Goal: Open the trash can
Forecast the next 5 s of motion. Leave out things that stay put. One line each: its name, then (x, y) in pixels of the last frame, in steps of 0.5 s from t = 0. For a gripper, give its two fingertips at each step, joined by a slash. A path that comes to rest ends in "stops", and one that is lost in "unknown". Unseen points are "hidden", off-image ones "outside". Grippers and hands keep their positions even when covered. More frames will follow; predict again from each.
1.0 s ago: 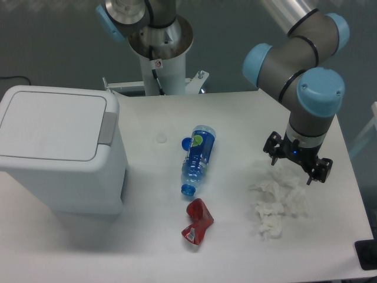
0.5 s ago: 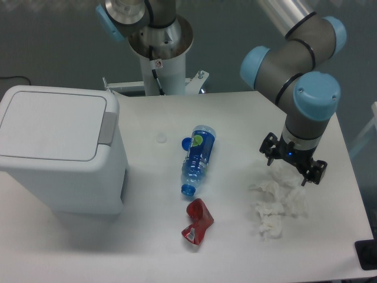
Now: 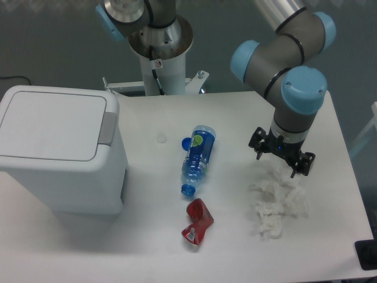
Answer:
white trash can lid: (52, 126) (52, 126) (52, 126) (52, 126) (52, 126) (52, 126) (48, 124) (33, 116) (18, 109) (8, 104) (8, 105)
gripper: (292, 174)/(261, 157) (277, 182)/(243, 174) (219, 181)/(218, 181) (161, 149)/(161, 149) (115, 126)/(115, 126) (111, 128)/(111, 128) (111, 130)/(111, 130) (110, 132)/(110, 132) (110, 132)/(110, 132) (114, 131)/(106, 128) (209, 145)/(169, 136)

